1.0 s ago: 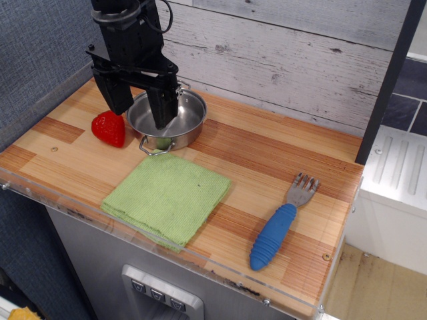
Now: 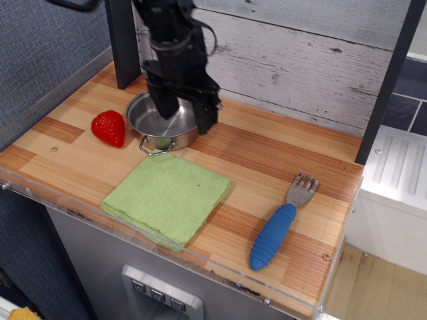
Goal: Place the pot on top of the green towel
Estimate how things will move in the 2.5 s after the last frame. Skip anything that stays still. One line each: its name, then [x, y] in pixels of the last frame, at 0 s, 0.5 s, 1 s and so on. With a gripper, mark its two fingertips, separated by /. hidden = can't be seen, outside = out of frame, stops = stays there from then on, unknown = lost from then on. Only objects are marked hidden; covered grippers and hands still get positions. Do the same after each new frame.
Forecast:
small steel pot: [166, 121] [166, 121] [169, 109] [158, 95] [155, 146] [149, 168]
black robot gripper: [168, 117]/[206, 132] [184, 132]/[203, 140] [191, 118]/[199, 119] [182, 105]/[190, 104] [180, 160]/[189, 158] [173, 188]/[182, 188]

